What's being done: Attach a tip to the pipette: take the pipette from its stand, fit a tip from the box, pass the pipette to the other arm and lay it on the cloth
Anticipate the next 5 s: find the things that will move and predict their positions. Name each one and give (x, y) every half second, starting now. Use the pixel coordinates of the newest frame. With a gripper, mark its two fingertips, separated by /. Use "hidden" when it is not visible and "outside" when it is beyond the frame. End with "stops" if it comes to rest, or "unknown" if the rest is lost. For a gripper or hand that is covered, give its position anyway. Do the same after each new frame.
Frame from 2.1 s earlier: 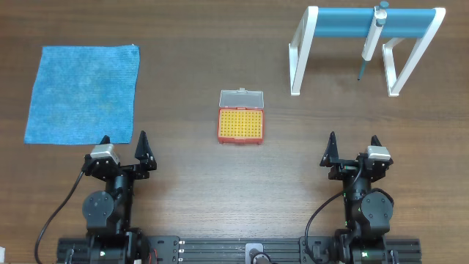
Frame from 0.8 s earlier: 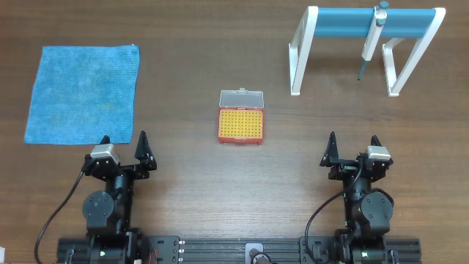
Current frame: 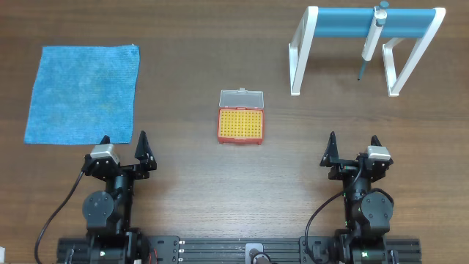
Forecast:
white and blue pipette: (373, 39) (373, 39) (373, 39) (373, 39) (373, 39) (372, 39) (377, 33) (289, 89) (245, 98) (238, 94) (237, 93)
right gripper: (333, 131)/(374, 135) (335, 121)/(378, 125) (345, 72)/(390, 74) (344, 52)/(388, 55) (346, 41)/(389, 45) (360, 40)/(378, 43) (363, 35)/(382, 39) (271, 95)/(290, 92) (233, 104)/(250, 100) (227, 100)/(244, 96) (226, 99)/(243, 96)

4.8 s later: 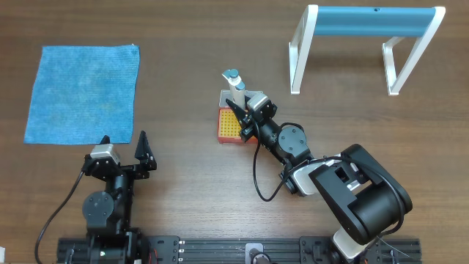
white and blue pipette: (237, 93) (237, 94) (237, 94) (238, 92) (241, 84) (243, 67) (236, 77) (226, 92) (216, 98) (149, 88) (82, 77)
yellow pipette tip: hidden hidden hidden hidden hidden (244, 124) (230, 144) (227, 164) (224, 169) hidden hidden
left gripper: (106, 135)/(143, 131) (106, 135)/(143, 131) (106, 135)/(143, 131) (106, 135)/(143, 131) (106, 135)/(143, 131) (106, 135)/(143, 131) (173, 150)/(171, 141) (183, 102)/(179, 91) (230, 95)/(233, 84) (154, 83)/(163, 76) (79, 72)/(93, 68)
right gripper: (226, 99)/(243, 95) (226, 100)/(243, 96) (227, 101)/(243, 97) (227, 98)/(244, 94) (230, 92)/(248, 87) (231, 78)/(247, 80) (220, 89)/(229, 91) (210, 107)/(215, 109) (202, 114)/(207, 117) (260, 111)/(272, 114) (318, 108)/(337, 111)

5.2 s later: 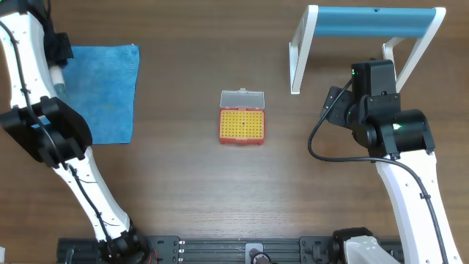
white and blue pipette: (56, 73) (76, 79) (80, 83) (84, 85) (80, 86) stops
left gripper: (48, 67)/(64, 65) (69, 69)/(85, 70) (74, 73)/(89, 74) (65, 72)/(98, 72) (48, 62)/(89, 60) (67, 99)/(105, 97) (82, 149)/(130, 154) (89, 154)/(136, 156) (90, 128)/(132, 122) (100, 134)/(142, 129) (102, 135)/(144, 131)
right gripper: (341, 107)/(363, 110) (340, 105)/(363, 108) (329, 98)/(365, 100) (328, 93)/(366, 97) (332, 85)/(372, 89) (341, 103)/(383, 106) (337, 143)/(380, 146) (334, 164)/(378, 167) (333, 172)/(376, 175) (333, 172)/(376, 175) (346, 156)/(390, 162)

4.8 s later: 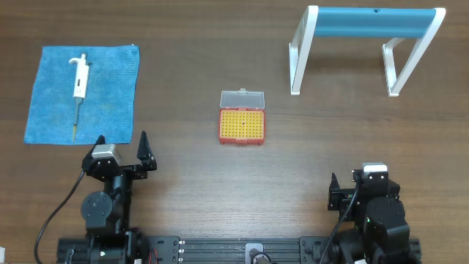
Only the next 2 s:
right gripper: (333, 172)/(376, 175) (364, 132)/(410, 142) (333, 131)/(374, 134) stops

